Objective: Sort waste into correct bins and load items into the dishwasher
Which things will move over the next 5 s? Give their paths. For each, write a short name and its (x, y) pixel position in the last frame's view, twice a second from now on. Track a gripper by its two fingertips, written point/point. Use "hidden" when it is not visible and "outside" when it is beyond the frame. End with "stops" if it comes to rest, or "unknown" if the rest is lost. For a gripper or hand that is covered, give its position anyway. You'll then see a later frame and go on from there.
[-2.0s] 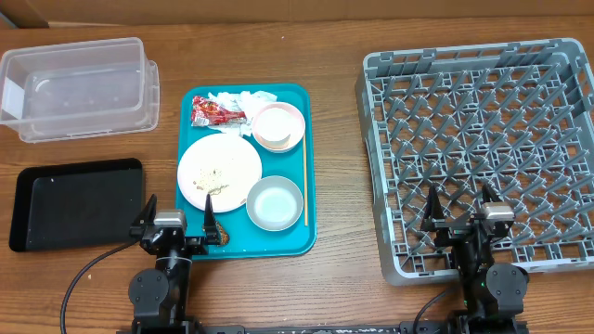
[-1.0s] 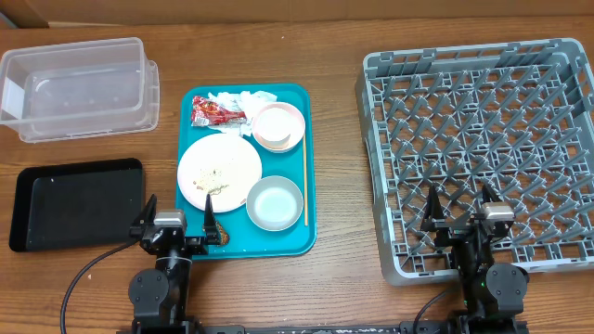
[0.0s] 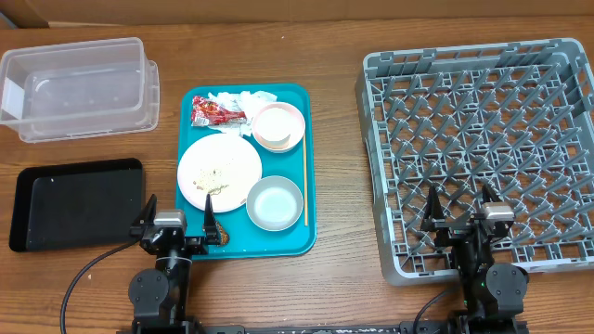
brown food scrap: (216, 232) (216, 232) (216, 232) (216, 232) (216, 232) (216, 232) (218, 233) (218, 235) hidden hidden (88, 211)
robot's left gripper: (156, 196)/(207, 196) (182, 191)/(229, 200) (216, 197)/(250, 215) (181, 193)/(225, 183) (192, 230)/(232, 211) (194, 232)/(223, 216) (207, 236)/(232, 224) (208, 237)/(227, 227) (213, 237)/(224, 231) (174, 197)/(185, 189) (79, 203)/(88, 185)

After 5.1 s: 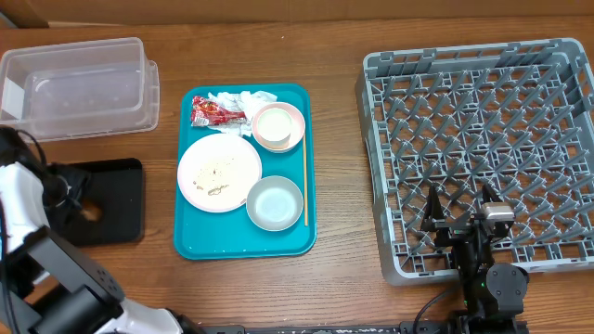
brown food scrap: (88, 211) hidden (75, 196) stops
large pale pink plate: (220, 173) (220, 173) (220, 173) (220, 173) (220, 173) (220, 173) (219, 176) (216, 184) (213, 179) (199, 164) (185, 148)
white rice: (215, 177) (215, 177) (215, 177) (215, 177) (215, 177) (217, 179) (220, 185) (224, 196) (226, 198) hidden hidden
light grey bowl: (275, 203) (275, 203) (275, 203) (275, 203) (275, 210) (276, 212) (276, 214) (277, 219) stops
robot's left gripper: (75, 219)/(89, 188) (93, 189)/(110, 157) (208, 142)/(216, 139) (259, 157)/(259, 157) (262, 182)/(262, 182) (248, 171)/(268, 167) (255, 184)/(269, 182) (255, 183)/(258, 183) (256, 177)/(256, 177) (250, 164)/(250, 164) (237, 148)/(237, 148)

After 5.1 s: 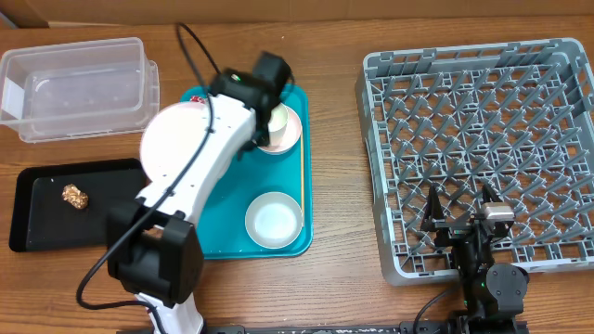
large pale pink plate: (182, 145) (114, 160) (101, 164) (101, 164) (96, 162) (83, 161) (72, 157) (74, 155) (94, 153) (168, 160) (219, 178)
white rice: hidden (111, 176) (109, 186) (108, 198) stops
robot's left gripper: (228, 140)/(228, 140) (144, 129)/(144, 129) (116, 131)/(116, 131) (108, 125)/(108, 125) (84, 130)/(84, 130) (70, 120)/(70, 120) (51, 132)/(51, 132) (52, 129)/(52, 129) (68, 131)/(68, 131) (182, 137)/(182, 136) (260, 161)/(260, 161)

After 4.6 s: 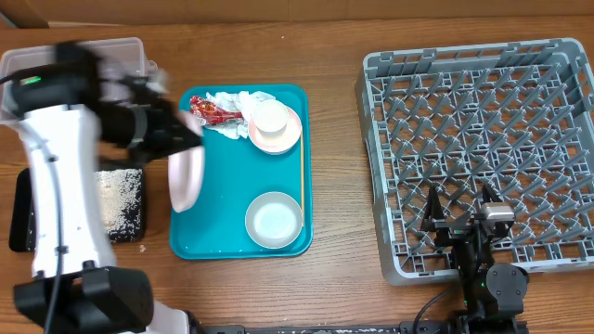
large pale pink plate: (186, 161) (227, 182) (224, 185) (220, 188) stops
crumpled white napkin: (239, 111) (239, 111) (239, 111) (239, 111) (239, 111) (239, 111) (241, 112) (240, 116) (238, 95) (189, 65) (136, 67)
robot's left gripper: (206, 141)/(207, 141) (261, 168)/(261, 168) (255, 171)/(256, 171) (239, 149)/(268, 144) (192, 100)/(224, 72) (217, 122)/(240, 92) (224, 132)/(241, 109) (234, 125)/(234, 125) (230, 94)/(230, 94) (179, 68)/(179, 67) (85, 78)/(87, 72)

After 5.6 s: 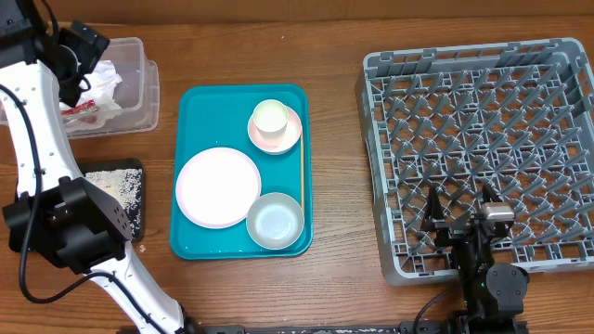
robot's left gripper: (84, 86)/(106, 45) (133, 68)/(161, 35) (153, 117)/(195, 88) (175, 127)/(220, 106) (186, 131)/(239, 117) (106, 130)/(155, 100) (84, 132)/(130, 99) (49, 150)/(91, 109) stops
robot's right gripper: (433, 188)/(482, 187) (433, 188)/(482, 187) (433, 188)/(482, 187) (433, 188)/(482, 187) (433, 188)/(482, 187) (433, 188)/(482, 187) (433, 188)/(482, 186) (399, 220)/(419, 191) (428, 204)/(446, 180) (362, 137)/(403, 127) (237, 210)/(283, 193)

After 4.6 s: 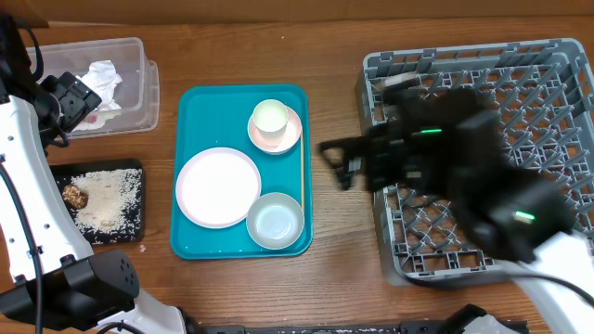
light grey bowl: (275, 221) (275, 221) hidden (275, 221) (275, 221) (280, 221) (286, 214) (423, 102) (533, 122) (515, 109) (500, 116)
robot's right gripper: (323, 150)/(369, 138) (233, 213)/(278, 198) (240, 230)/(270, 220) (238, 248)/(260, 239) (249, 243)/(264, 237) (259, 241)/(261, 240) (263, 227)/(263, 227) (398, 91)/(398, 91) (532, 101)/(532, 101) (525, 98)/(525, 98) (501, 103)/(501, 103)

